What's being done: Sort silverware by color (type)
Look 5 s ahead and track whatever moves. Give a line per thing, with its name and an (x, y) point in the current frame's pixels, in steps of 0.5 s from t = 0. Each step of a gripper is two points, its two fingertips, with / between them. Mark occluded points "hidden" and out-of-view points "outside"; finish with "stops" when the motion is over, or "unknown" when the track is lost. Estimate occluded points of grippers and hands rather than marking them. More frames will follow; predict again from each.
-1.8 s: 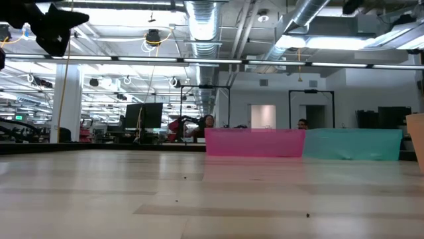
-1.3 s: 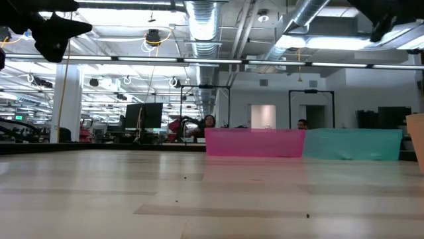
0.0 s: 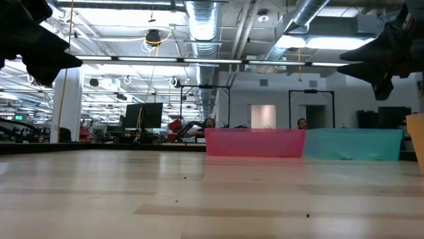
robot's left gripper: (81, 62)/(70, 49) outside outside outside outside outside outside stops
robot's right gripper: (340, 57)/(337, 69) (345, 48)/(339, 62) (368, 20)/(353, 32) (368, 28)/(352, 40) (368, 31)/(352, 42) (364, 45)/(350, 54) stops

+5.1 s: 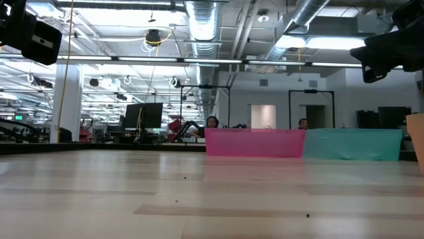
robot's left gripper: (16, 0)/outside (16, 0)/outside (16, 0)/outside (16, 0)/outside (58, 23)/(29, 4) stops

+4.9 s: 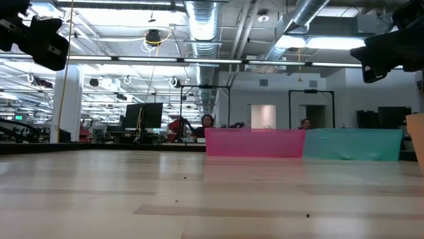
robot's left gripper: (57, 22)/(27, 3) (57, 22)/(27, 3) (57, 22)/(28, 3) (57, 22)/(28, 3) (57, 22)/(27, 3) (57, 22)/(27, 3) (48, 17)/outside stops

